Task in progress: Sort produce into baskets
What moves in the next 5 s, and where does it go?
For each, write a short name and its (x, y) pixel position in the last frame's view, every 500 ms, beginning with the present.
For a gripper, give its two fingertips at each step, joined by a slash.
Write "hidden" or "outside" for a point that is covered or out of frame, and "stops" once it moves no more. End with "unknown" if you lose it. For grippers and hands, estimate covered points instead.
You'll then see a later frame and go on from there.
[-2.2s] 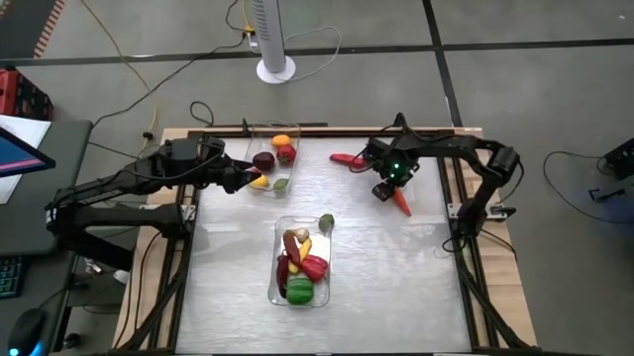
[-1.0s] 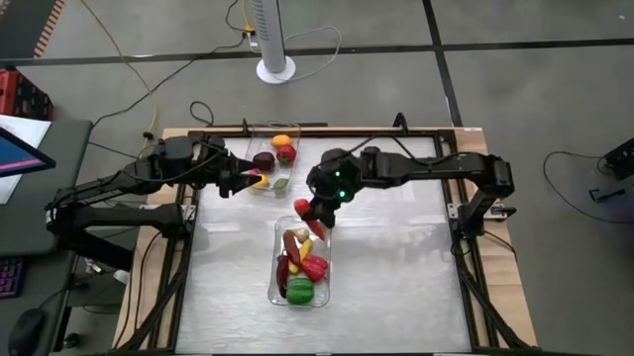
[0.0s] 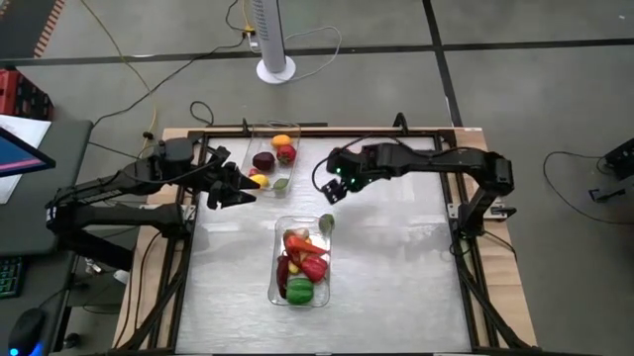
red chili pepper: hidden hidden (349, 160) (347, 162) (337, 172) (319, 201) (302, 245) (298, 254) stops
robot's left gripper: (259, 186)/(256, 197) (260, 178)/(260, 189) (256, 162)/(262, 171) (247, 149)/(259, 156) (246, 147)/(258, 154) (249, 150)/(260, 160) (258, 156)/(262, 170) (259, 160)/(260, 174) (256, 161)/(257, 174) (253, 158)/(258, 171) (251, 154)/(258, 166)
robot's right gripper: (331, 194)/(345, 185) (342, 174)/(352, 161) (350, 165)/(357, 150) (353, 174)/(358, 161) (346, 187)/(349, 180) (326, 209)/(327, 202) (311, 236)/(312, 220) (330, 196)/(336, 180) (361, 145)/(369, 132) (372, 138)/(382, 121) (375, 158)/(385, 141)

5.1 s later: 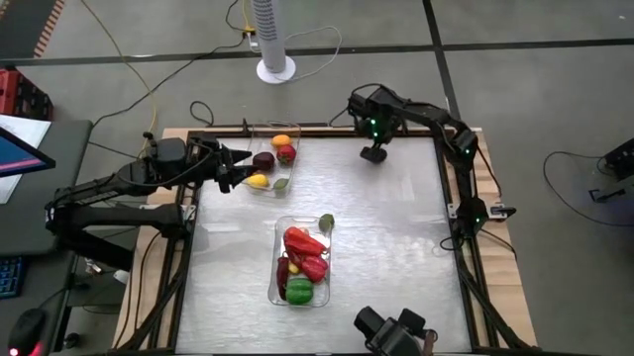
dark purple round produce: (377, 154) (378, 153) (383, 154) (350, 184) (321, 213) (314, 233) stops
robot's left gripper: (251, 154)/(258, 166) (251, 154)/(258, 165) (250, 162)/(255, 172) (251, 162)/(255, 172) (252, 167)/(255, 177) (253, 173)/(253, 185) (253, 179)/(255, 189) (253, 172)/(258, 181) (249, 167)/(258, 173) stops
robot's right gripper: (377, 161)/(387, 145) (367, 160)/(376, 143) (374, 161)/(381, 148) (348, 179)/(355, 165) (304, 225)/(310, 211) (301, 245)/(311, 226) (330, 213)/(336, 191) (350, 219)/(345, 200) (340, 224)/(332, 207) (330, 228)/(321, 212) (329, 225)/(323, 211)

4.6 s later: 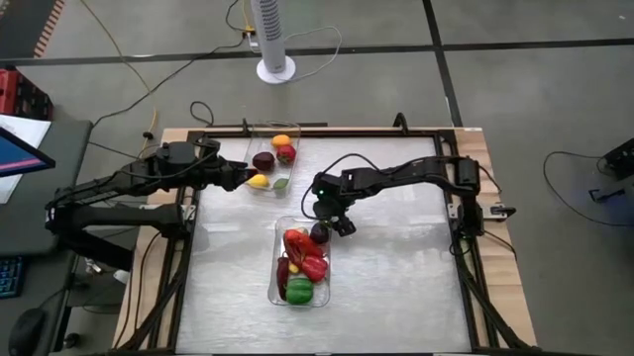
robot's left gripper: (247, 165)/(257, 170) (247, 165)/(257, 171) (248, 168)/(257, 173) (256, 169)/(257, 174) (249, 153)/(252, 159) (249, 164)/(253, 173) (248, 175)/(251, 187) (241, 177)/(239, 187) (239, 184)/(238, 193) (245, 196)/(244, 206) (243, 192)/(249, 203)
robot's right gripper: (329, 229)/(320, 212) (329, 224)/(323, 211) (315, 203)/(312, 190) (270, 172)/(274, 157) (267, 159)/(273, 146) (275, 158)/(284, 143) (307, 161)/(315, 149) (344, 157)/(351, 150) (366, 168)/(371, 163) (362, 193)/(364, 190) (362, 199)/(362, 191)

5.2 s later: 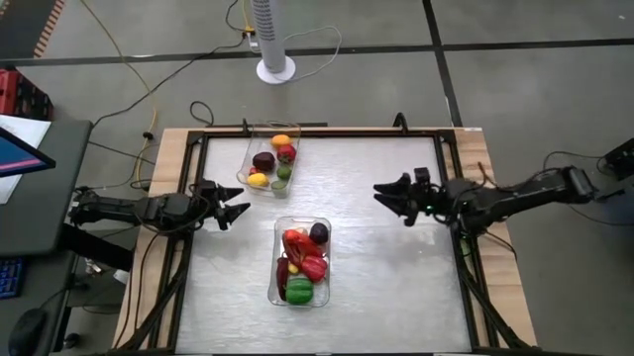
robot's right gripper: (374, 196)/(373, 187) (404, 178)/(403, 167) (418, 172)/(418, 160) (419, 181)/(419, 168) (414, 197)/(412, 183) (398, 209)/(397, 197) stops

